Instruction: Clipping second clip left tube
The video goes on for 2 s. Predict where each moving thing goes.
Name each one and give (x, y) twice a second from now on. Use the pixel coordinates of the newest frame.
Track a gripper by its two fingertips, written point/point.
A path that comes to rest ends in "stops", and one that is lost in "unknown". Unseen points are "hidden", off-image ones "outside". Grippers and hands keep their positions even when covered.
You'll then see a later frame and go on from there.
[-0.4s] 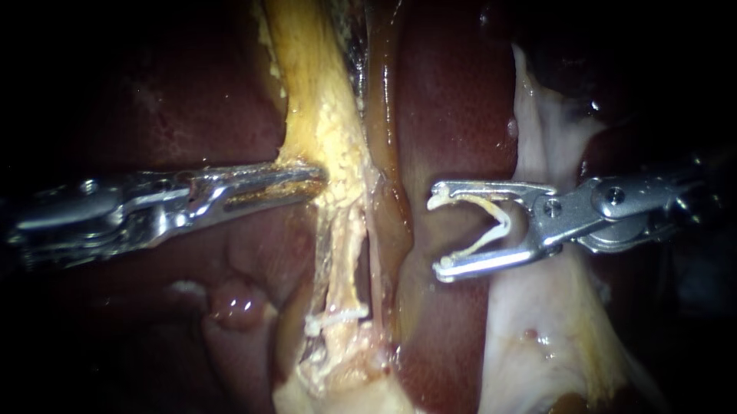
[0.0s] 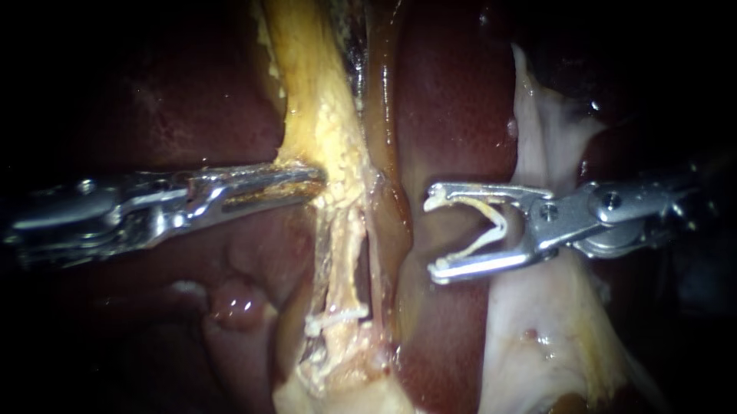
white surgical clip: (471, 231) (383, 299) (360, 296) (342, 317) (330, 330)
yellow gallbladder neck with duct: (332, 173) (303, 178) stops
left gripper: (325, 174)/(322, 189) (289, 176)/(287, 193) (291, 179)/(289, 197) stops
right gripper: (430, 190)/(434, 279) (350, 267)/(354, 336) (333, 263)/(329, 331) (308, 288)/(309, 353) (293, 302)/(296, 366)

